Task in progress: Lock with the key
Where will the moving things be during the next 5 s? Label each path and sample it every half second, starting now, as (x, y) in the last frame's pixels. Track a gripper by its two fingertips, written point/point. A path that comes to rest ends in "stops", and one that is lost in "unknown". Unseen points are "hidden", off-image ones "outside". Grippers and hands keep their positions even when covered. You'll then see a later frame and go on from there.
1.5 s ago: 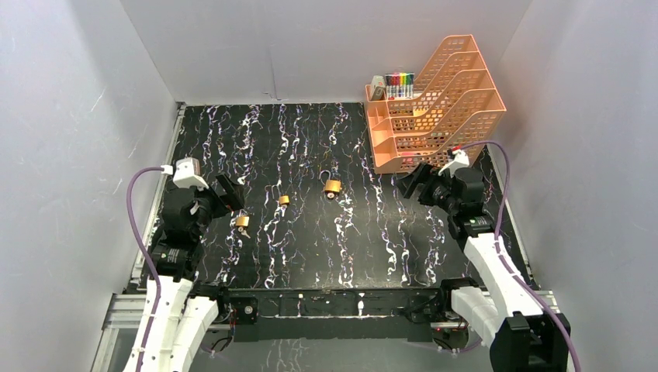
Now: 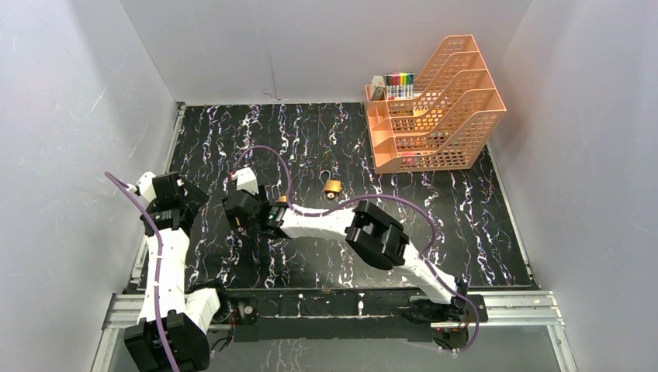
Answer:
medium brass padlock: (241, 220) hidden hidden hidden hidden (322, 224) hidden hidden (323, 228) (322, 234) (322, 228)
robot's left gripper: (175, 224)/(196, 199) (174, 224)/(195, 198) (173, 222)/(194, 196) (174, 221)/(194, 195) (179, 214)/(200, 189) (192, 206)/(214, 184) (198, 205)/(220, 185) (212, 195)/(233, 179) (259, 184)/(270, 192) (277, 190)/(286, 190) (302, 204)/(305, 214)
robot's right gripper: (232, 216)/(254, 208) (234, 224)/(253, 217) (240, 224)/(254, 219) (258, 224)/(269, 219) (299, 242)/(308, 234) (326, 227)/(336, 221) (317, 230)/(333, 218) (325, 229)/(338, 223) (328, 230)/(338, 225) (322, 237)/(330, 230) (327, 236)/(334, 228)

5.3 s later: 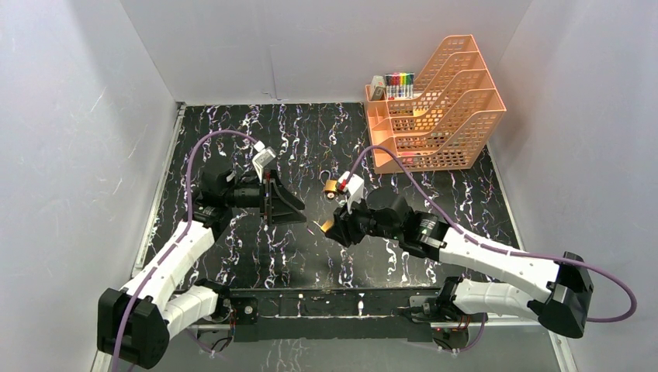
medium brass padlock: (324, 226) (320, 218) (320, 216) (321, 216) (324, 206) (325, 202) (324, 201) (323, 193) (321, 202) stops
robot's left gripper: (305, 207)/(307, 218) (314, 218)/(315, 231) (316, 223)/(316, 224) (317, 224)/(317, 225) (321, 211)/(320, 212) (321, 207)/(321, 208) (322, 206)/(321, 207) (316, 190)/(320, 209) (314, 187)/(318, 205) (316, 197)/(319, 210) (317, 208)/(317, 209)
robot's right gripper: (325, 233)/(332, 225) (321, 224)/(328, 215) (320, 223)/(327, 214) (323, 225)/(340, 200) (333, 227)/(345, 199) (320, 216)/(328, 196) (325, 201)/(325, 201) (332, 189)/(332, 189) (323, 208)/(323, 208) stops

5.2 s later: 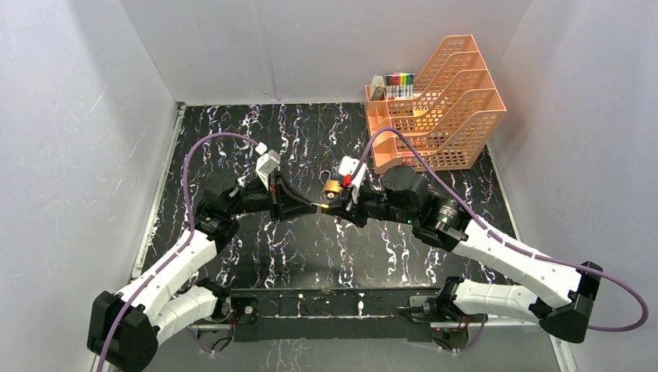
medium brass padlock: (322, 206) (323, 202) (325, 197) (326, 193) (324, 194) (325, 194) (325, 194) (323, 192) (321, 190) (318, 186) (318, 185)
robot's left gripper: (317, 208)/(317, 209) (318, 203)/(318, 204) (317, 199)/(317, 200) (316, 197)/(317, 197) (316, 194)/(316, 195) (310, 187)/(314, 197) (316, 194)/(316, 195) (316, 194)/(316, 195) (315, 193)/(315, 194) (313, 190)/(313, 191) (315, 188)/(315, 189)
robot's right gripper: (327, 206)/(327, 206) (326, 208)/(335, 187) (329, 204)/(335, 182) (326, 203)/(330, 184) (326, 195)/(326, 195) (329, 194)/(329, 194) (329, 193)/(329, 193) (328, 192)/(328, 192) (324, 191)/(324, 191) (320, 184)/(320, 184) (318, 181)/(318, 181)

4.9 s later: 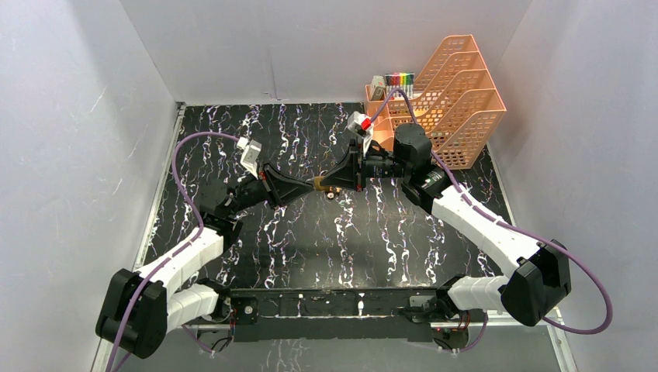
medium brass padlock: (318, 184) (319, 188) (323, 195) (326, 198) (326, 198) (325, 199) (307, 190) hidden hidden (239, 219) (239, 219)
small silver keys: hidden hidden hidden (340, 200) (340, 200) (340, 201) (350, 206) (320, 215) (269, 226) (258, 220) (258, 220)
robot's left gripper: (315, 188)/(315, 188) (319, 198)/(319, 199) (318, 201)/(318, 202) (317, 200)/(317, 201) (317, 200)/(317, 201) (316, 200)/(317, 200) (316, 200)/(316, 200) (290, 188)/(290, 189) (247, 194)/(248, 194) (233, 217)/(235, 216) (237, 219)/(238, 219)
robot's right gripper: (318, 181)/(318, 181) (319, 192)/(322, 178) (331, 195)/(334, 176) (335, 202)/(337, 193) (335, 203)/(338, 192) (336, 203)/(338, 194) (337, 197)/(337, 197) (353, 201)/(353, 201) (307, 222)/(307, 222) (261, 218)/(261, 218) (254, 218)/(254, 218)

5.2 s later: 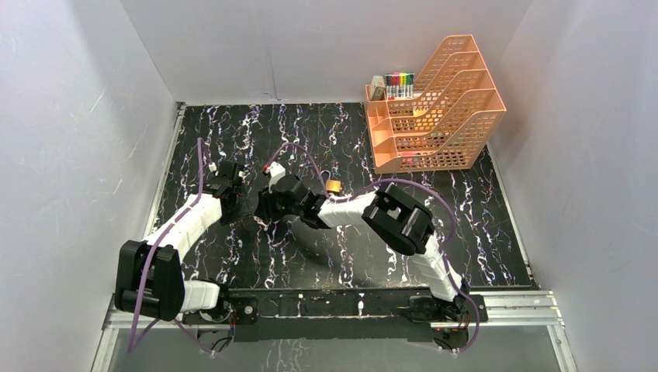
small long-shackle brass padlock: hidden (283, 196) hidden hidden (303, 212) (310, 214) (311, 219) (311, 219) (311, 220) (310, 214) (310, 204)
robot's left gripper: (233, 220)/(246, 217) (223, 211)/(249, 202) (223, 208)/(251, 199) (224, 207)/(252, 198) (274, 198)/(290, 199) (292, 205)/(295, 210) (295, 209)/(297, 215) (296, 211)/(298, 217) (299, 214)/(299, 216) (299, 212)/(299, 213) (295, 198)/(295, 198)
robot's right gripper: (255, 212)/(263, 208) (272, 191)/(286, 185) (279, 200)/(292, 194) (286, 202)/(293, 198) (315, 200)/(319, 196) (317, 219)/(318, 216) (318, 221)/(319, 218) (317, 220)/(318, 218) (317, 220)/(317, 217) (318, 216)/(320, 208) (336, 210)/(341, 185)

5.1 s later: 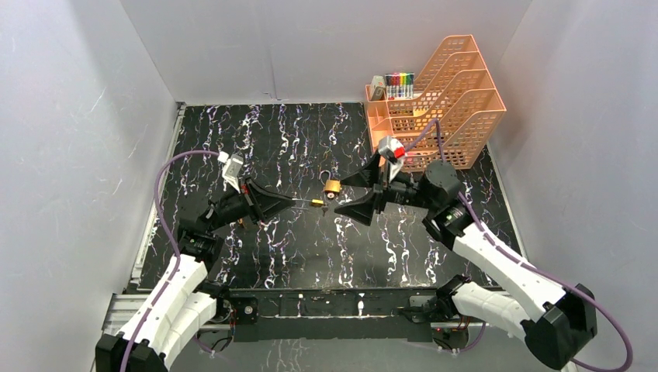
small long-shackle brass padlock: (309, 202) (313, 199) (317, 199) (318, 198) (318, 200) (322, 209) stops
robot's left gripper: (295, 200)/(295, 200) (300, 197)/(300, 198) (304, 196)/(304, 196) (304, 193)/(304, 194) (304, 193)/(304, 194) (306, 195)/(307, 204) (303, 197)/(303, 214) (305, 200)/(305, 210) (306, 205)/(306, 215) (307, 210)/(307, 211) (308, 211)/(307, 212)
robot's right gripper: (335, 207)/(340, 182) (333, 212)/(337, 187) (325, 208)/(327, 190) (324, 207)/(325, 195) (325, 202)/(325, 202) (327, 206)/(327, 206) (332, 213)/(332, 213) stops

